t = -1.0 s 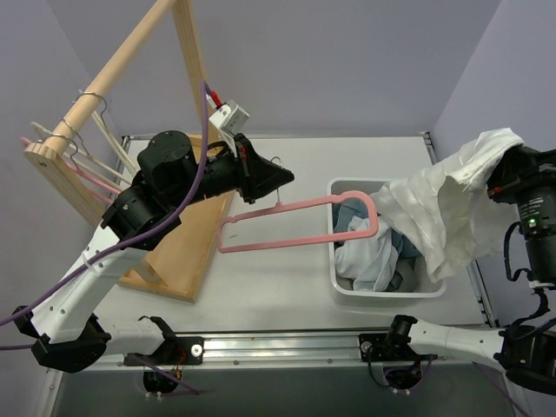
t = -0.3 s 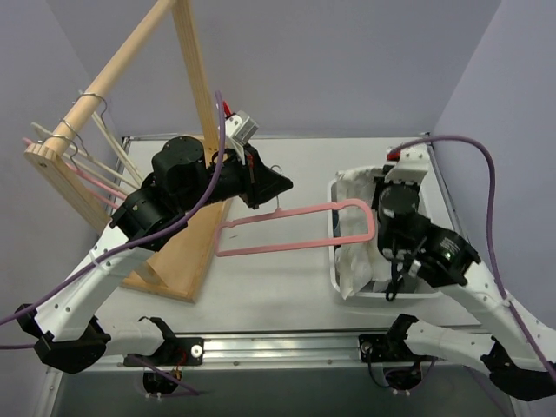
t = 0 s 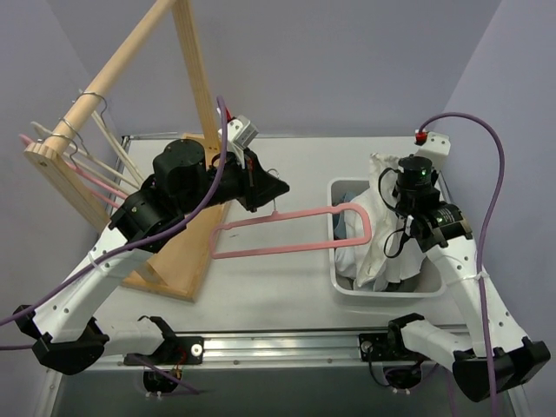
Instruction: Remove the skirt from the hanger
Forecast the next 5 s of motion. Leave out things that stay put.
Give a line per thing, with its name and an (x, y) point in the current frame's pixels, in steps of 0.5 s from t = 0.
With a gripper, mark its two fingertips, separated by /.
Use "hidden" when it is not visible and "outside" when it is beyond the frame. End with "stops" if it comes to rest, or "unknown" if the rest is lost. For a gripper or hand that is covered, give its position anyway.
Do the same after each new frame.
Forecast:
white skirt: (386, 226) (381, 245) stops
pink hanger: (291, 230) (286, 231) (283, 227) (278, 224) (299, 233) (304, 190) (206, 158) (165, 113) (151, 109) (129, 107) (133, 111)
robot's left gripper: (289, 187)/(289, 187) (287, 188)/(287, 188) (288, 187)/(288, 187) (286, 182)/(286, 182) (273, 170)/(298, 192) (257, 192)/(276, 220) (268, 267)/(275, 289) (266, 278)/(271, 299) (264, 281)/(267, 302) (261, 286)/(264, 306) (251, 294)/(254, 306)
robot's right gripper: (411, 178)/(411, 178) (378, 218)/(388, 223) (381, 152)/(418, 161) (332, 223)/(343, 217) (343, 226)/(343, 226) (341, 185)/(341, 185) (235, 139)/(235, 139) (209, 95)/(209, 95) (174, 108)/(174, 108) (190, 134)/(220, 119) (321, 207)/(350, 207)

